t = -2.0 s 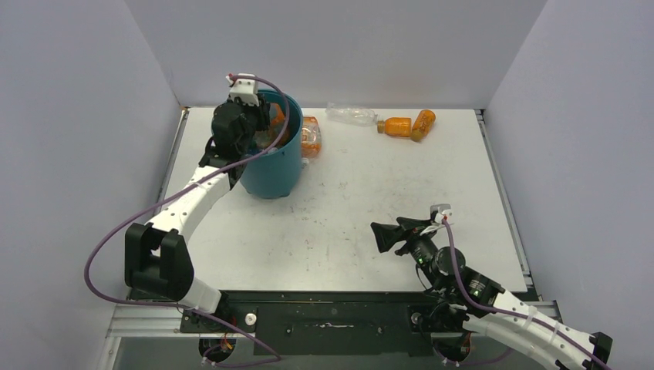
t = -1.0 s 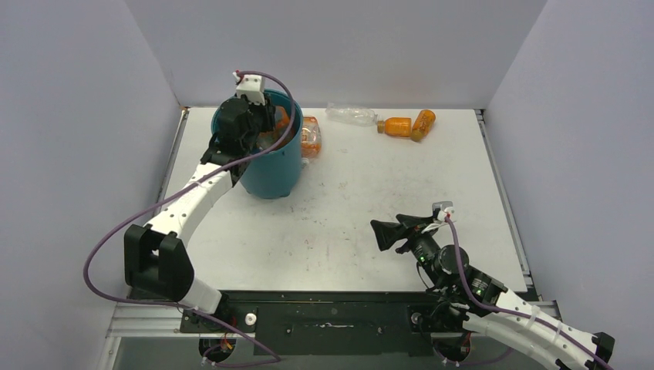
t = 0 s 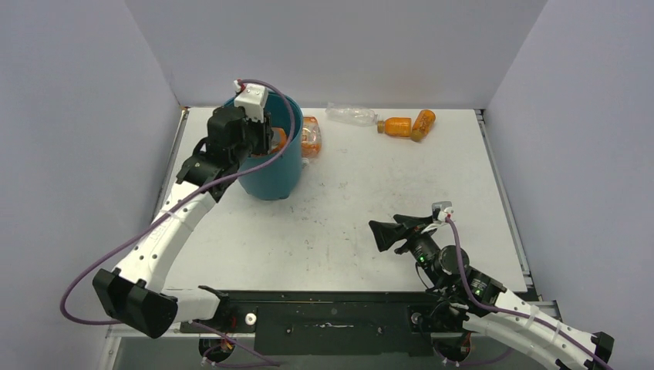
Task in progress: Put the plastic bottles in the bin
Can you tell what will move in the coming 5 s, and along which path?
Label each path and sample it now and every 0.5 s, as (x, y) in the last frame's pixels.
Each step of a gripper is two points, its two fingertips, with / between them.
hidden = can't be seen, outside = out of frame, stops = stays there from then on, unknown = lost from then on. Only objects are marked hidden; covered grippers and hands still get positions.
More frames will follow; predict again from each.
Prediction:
robot's left gripper: (260, 130)/(270, 132) (262, 118)/(272, 120) (230, 97)/(241, 98) (238, 111)/(248, 111) (244, 112)/(253, 113) (255, 112)/(265, 112) (264, 103)/(273, 104) (251, 107)/(283, 110) (201, 144)/(238, 139) (211, 174)/(243, 169) (217, 176)/(249, 174)
robot's right gripper: (370, 221)/(394, 215) (370, 221)/(394, 215) (368, 222)/(392, 216) (369, 222)/(393, 216) (370, 222)/(394, 216) (370, 222)/(394, 216) (369, 223)/(393, 217) (368, 223)/(393, 217) (372, 212)/(400, 210) (427, 163)/(445, 183) (416, 142)/(432, 161)

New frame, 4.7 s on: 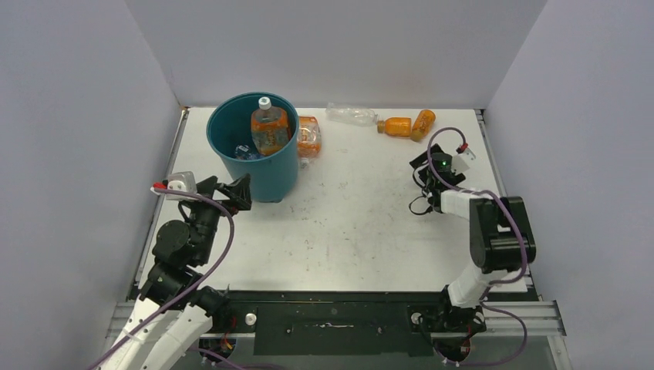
small orange bottle: (423, 125) (423, 125) (423, 125) (424, 125) (406, 135) (375, 156) (355, 202) (353, 213) (352, 225) (349, 228) (350, 232)
robot's left gripper: (216, 175)/(248, 173) (218, 176)/(249, 175) (223, 176)/(255, 175) (224, 176)/(255, 176) (221, 176)/(253, 177) (225, 177)/(256, 182) (297, 186)/(314, 220) (340, 219)/(337, 257) (341, 205)/(339, 242) (344, 212)/(342, 244) (345, 220)/(344, 240)
robot's right gripper: (419, 159)/(436, 178) (418, 132)/(433, 150) (417, 123)/(434, 140) (416, 128)/(425, 137) (416, 146)/(424, 154) (376, 176)/(385, 177) (367, 224)/(374, 221) (366, 232)/(374, 228) (366, 243)/(374, 238) (361, 244)/(368, 238) (358, 243)/(371, 232)

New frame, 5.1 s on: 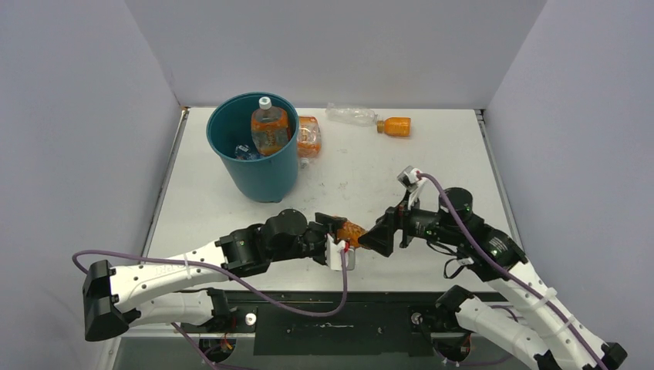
small orange bottle: (350, 233) (361, 231) (363, 221) (363, 215) (360, 214) (359, 214) (359, 215) (359, 215) (341, 197) (247, 128) (233, 119)
robot's left gripper: (347, 223)/(347, 244) (360, 224)/(366, 247) (363, 218)/(370, 237) (362, 213)/(370, 230) (357, 206)/(371, 230) (332, 207)/(346, 238) (341, 178)/(365, 202) (356, 199)/(370, 211) (342, 184)/(353, 192) (197, 95)/(214, 93) (227, 104)/(240, 103)
robot's right gripper: (359, 238)/(376, 221) (390, 235)/(405, 207) (381, 230)/(388, 200) (366, 221)/(371, 198) (358, 220)/(362, 203) (354, 222)/(361, 206) (351, 225)/(361, 208) (351, 226)/(361, 209) (352, 229)/(366, 205) (364, 224)/(383, 203) (364, 218)/(385, 203)

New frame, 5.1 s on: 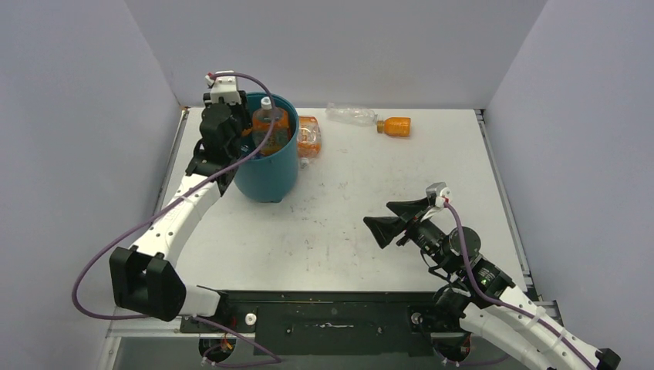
crumpled large orange-labelled bottle: (308, 139) (308, 139) (308, 139) (308, 139) (308, 139) (308, 139) (308, 139) (308, 140) (317, 145) (350, 169) (358, 197)
robot's left gripper: (228, 103)/(241, 102) (218, 107)/(251, 103) (210, 117)/(249, 113) (225, 177)/(259, 179) (215, 181)/(248, 179) (212, 182)/(246, 179) (211, 182)/(244, 179) (210, 183)/(244, 179) (210, 183)/(244, 179) (211, 182)/(244, 180) (292, 194)/(312, 215)
robot's right gripper: (364, 217)/(386, 203) (365, 217)/(387, 203) (373, 202)/(399, 198) (353, 194)/(377, 197) (313, 164)/(324, 175) (300, 152)/(309, 166) (305, 146)/(309, 165) (303, 149)/(306, 162) (311, 160)/(312, 167) (364, 184)/(368, 190) (377, 203)/(387, 203)

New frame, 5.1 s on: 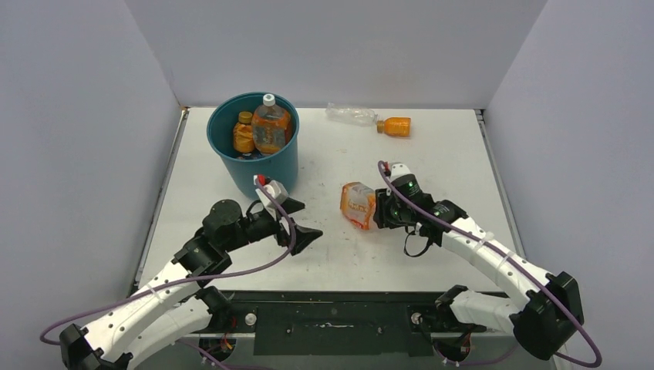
crumpled large orange-labelled bottle: (361, 205) (333, 234) (323, 251) (317, 257) (318, 249) (317, 228) (317, 207) (320, 204) (309, 207) (308, 210) (315, 213)
robot's left gripper: (305, 205)/(322, 231) (329, 224)/(333, 259) (331, 213)/(331, 252) (334, 228)/(331, 263) (335, 243)/(334, 255) (321, 205)/(325, 216) (313, 186)/(317, 196) (313, 186)/(316, 196) (317, 193)/(320, 203) (299, 189)/(302, 200) (312, 195)/(315, 206)
robot's right gripper: (376, 218)/(385, 216) (356, 240)/(363, 233) (349, 260)/(354, 250) (346, 256)/(350, 245) (338, 262)/(355, 228) (367, 235)/(390, 212) (333, 241)/(353, 214) (322, 238)/(338, 209) (315, 237)/(323, 209) (359, 221)/(370, 190) (318, 229)/(327, 201)

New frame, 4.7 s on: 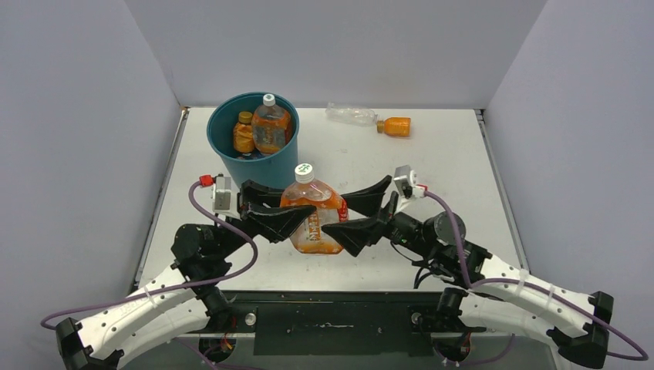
crumpled large orange-labelled bottle: (314, 212) (316, 214) (320, 218) (325, 216) (327, 215) (327, 216) (328, 216) (321, 207) (266, 144) (243, 113) (251, 127)
robot's left gripper: (312, 194)/(315, 204) (314, 195)/(316, 205) (313, 185)/(319, 219) (267, 142)/(286, 171) (310, 169)/(332, 185) (309, 171)/(325, 182) (312, 172)/(327, 182) (314, 175)/(322, 180) (247, 117)/(260, 123) (230, 68)/(242, 72) (253, 84)/(263, 89)
robot's right gripper: (324, 224)/(336, 196) (312, 239)/(317, 211) (316, 236)/(318, 223) (322, 237)/(331, 224) (323, 234)/(334, 222) (325, 234)/(336, 222) (324, 233)/(335, 221) (316, 242)/(343, 216) (345, 234)/(370, 212) (339, 238)/(365, 219) (339, 238)/(366, 220)

